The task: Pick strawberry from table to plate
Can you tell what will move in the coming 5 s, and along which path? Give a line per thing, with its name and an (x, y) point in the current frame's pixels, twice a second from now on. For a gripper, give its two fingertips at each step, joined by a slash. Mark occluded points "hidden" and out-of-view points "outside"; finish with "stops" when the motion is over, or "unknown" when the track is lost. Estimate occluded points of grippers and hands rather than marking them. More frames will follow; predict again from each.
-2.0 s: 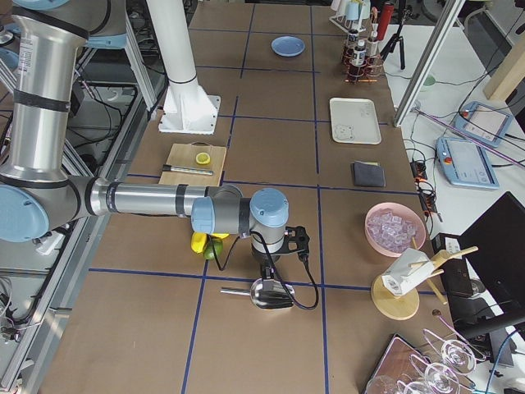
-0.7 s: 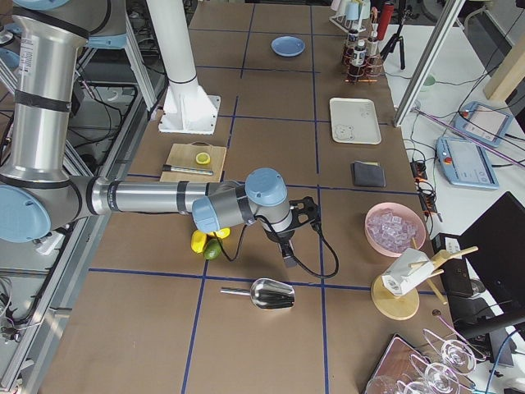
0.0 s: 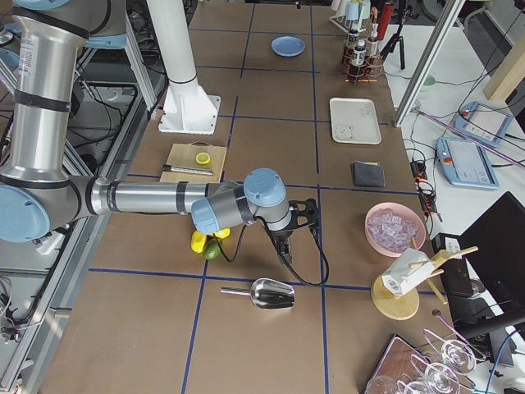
blue plate: (288, 46) (287, 46) (287, 46) (287, 46) (288, 47) (285, 64) (278, 100) (276, 110) (275, 113) stops
left gripper: (283, 263)/(290, 263) (281, 265)/(288, 264) (279, 267)/(286, 266) (277, 268)/(284, 268) (277, 268)/(284, 268) (277, 269)/(284, 268) (277, 269)/(284, 268) (278, 267)/(285, 267) (280, 265)/(286, 264) (281, 257)/(287, 256) (282, 227)/(288, 226)
right gripper: (297, 8)/(300, 7) (294, 19)/(297, 17) (292, 30)/(294, 27) (290, 39)/(292, 36) (294, 39)/(295, 36) (291, 55)/(293, 53) (283, 91)/(286, 88) (282, 97)/(286, 94) (283, 94)/(288, 91) (283, 93)/(290, 89) outside

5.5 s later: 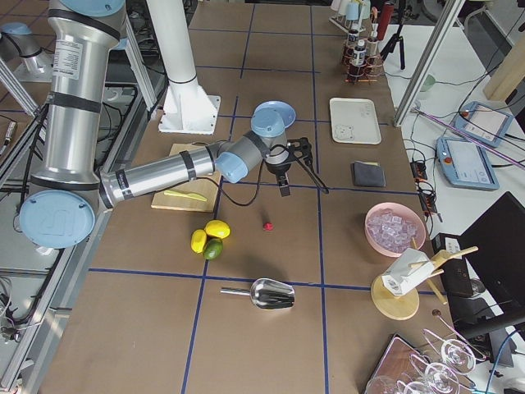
red strawberry: (267, 227) (267, 227) (268, 224) (269, 221) (271, 216) (281, 166) (286, 130) (281, 123) (277, 115) stops
left gripper: (283, 196)/(289, 195) (275, 212)/(281, 211) (271, 219)/(277, 218) (269, 220)/(275, 219) (267, 220)/(273, 218) (278, 169)/(283, 168) (284, 133)/(288, 132) (279, 125)/(283, 124) (274, 117)/(278, 116) (281, 120)/(285, 119) (292, 127)/(296, 126)

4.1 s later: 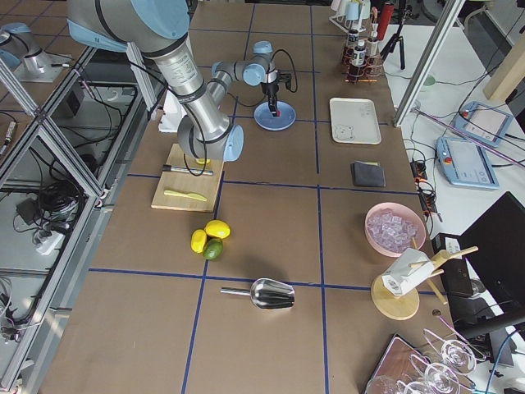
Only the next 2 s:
left gripper: (273, 115)/(277, 114) (284, 122)/(287, 121) (294, 129)/(298, 127) (304, 142)/(308, 141) (312, 188)/(319, 185)

